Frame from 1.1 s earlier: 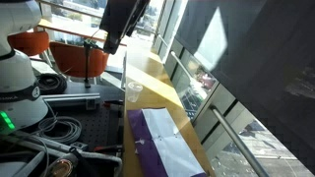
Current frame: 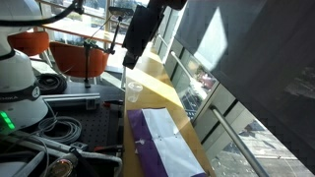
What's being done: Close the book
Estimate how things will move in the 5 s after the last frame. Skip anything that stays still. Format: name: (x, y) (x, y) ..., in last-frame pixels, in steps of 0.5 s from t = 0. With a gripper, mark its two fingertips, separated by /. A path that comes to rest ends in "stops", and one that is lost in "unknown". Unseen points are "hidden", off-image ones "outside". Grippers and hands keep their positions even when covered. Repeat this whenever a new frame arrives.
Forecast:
purple book with white pages: (162, 144) (162, 144) (162, 144) (162, 144) (162, 144) (162, 144) (162, 143) (161, 143) (163, 142) (169, 142) (173, 149)
gripper: (128, 66)/(139, 49) (191, 122)/(187, 96) (203, 141)/(196, 118) (201, 163)/(195, 140) outside/(191, 159) outside/(190, 166) outside/(194, 162) outside/(196, 165) (202, 167)/(202, 167) (212, 161)/(212, 161) (235, 155)/(235, 155)

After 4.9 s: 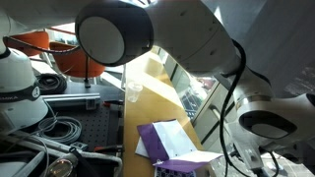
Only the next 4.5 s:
purple book with white pages: (172, 147) (176, 163) (176, 164) (174, 161) (173, 156) (171, 152) stops
gripper: (232, 156)/(231, 156) (240, 148)/(240, 148) (234, 149)/(234, 149) (233, 142)/(233, 142) (218, 127)/(218, 127) (202, 116)/(196, 112) (195, 98)/(184, 88) (196, 104)/(188, 88) (182, 105)/(176, 87) (180, 101)/(174, 85)

